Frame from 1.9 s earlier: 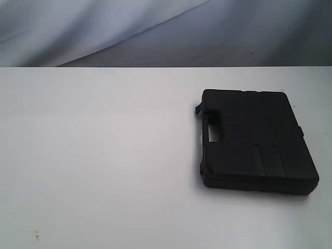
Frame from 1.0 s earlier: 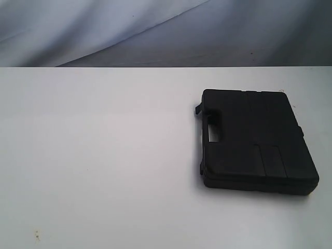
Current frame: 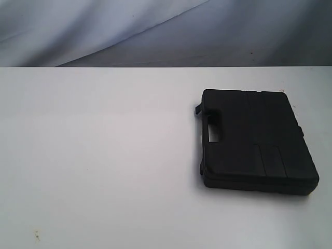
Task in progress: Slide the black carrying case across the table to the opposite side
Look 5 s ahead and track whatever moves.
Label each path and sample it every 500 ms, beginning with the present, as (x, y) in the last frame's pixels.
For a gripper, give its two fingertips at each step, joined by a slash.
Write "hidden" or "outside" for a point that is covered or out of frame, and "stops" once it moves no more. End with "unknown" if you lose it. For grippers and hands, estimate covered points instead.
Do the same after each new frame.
robot's right gripper: outside outside outside outside outside (224, 62)/(224, 62) (207, 122)/(207, 122) (199, 110)/(213, 110) (197, 131)/(213, 131) (196, 134)/(210, 135) (200, 136)/(208, 137)

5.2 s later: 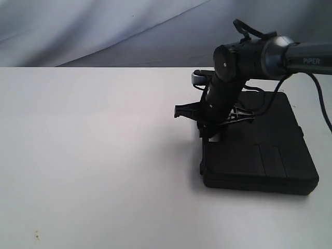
black carrying case: (256, 140) (225, 136) (212, 135) (199, 134) (186, 133) (184, 133) (182, 132) stops
robot's right gripper: (200, 136)/(208, 137) (172, 134)/(179, 135) (137, 133)/(145, 134) (137, 133)/(145, 134) (136, 133)/(144, 134) (134, 132)/(141, 133) (132, 131)/(139, 133) (130, 132)/(141, 133) (136, 119)/(146, 120) (164, 61)/(167, 60) (177, 13)/(177, 13)

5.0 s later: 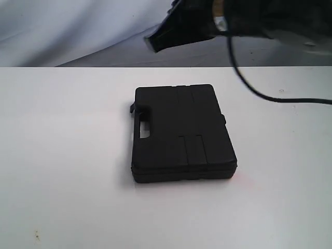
robot's right gripper: (177, 13)/(177, 13) outside outside outside outside outside outside outside stops

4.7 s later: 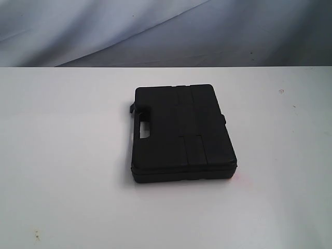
robot's left gripper: outside outside outside outside outside outside (54, 116)/(54, 116) (92, 126)/(92, 126) (122, 114)/(122, 114) (139, 122)/(155, 120) (128, 115)/(145, 114)

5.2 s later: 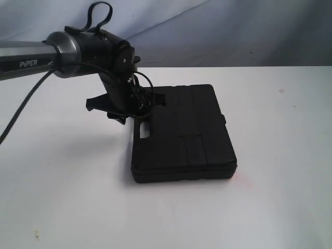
black carrying case: (181, 132) (181, 132) (181, 132) (155, 134) (105, 135) (79, 136) (78, 136) (75, 136) (73, 136) stops
robot's left gripper: (128, 124)/(146, 123) (132, 134)/(148, 132) (138, 135)/(145, 134) (115, 133)/(122, 134) (66, 134)/(74, 134) (39, 134)/(47, 134) (39, 133)/(47, 134) (37, 133)/(45, 134) (32, 133)/(40, 134) (30, 134)/(42, 134) (26, 116)/(40, 117)

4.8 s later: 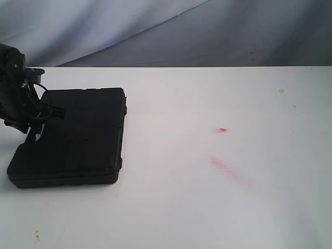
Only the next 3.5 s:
robot's left gripper: (28, 131)/(43, 132) (8, 38)/(9, 38) outside outside outside outside stops

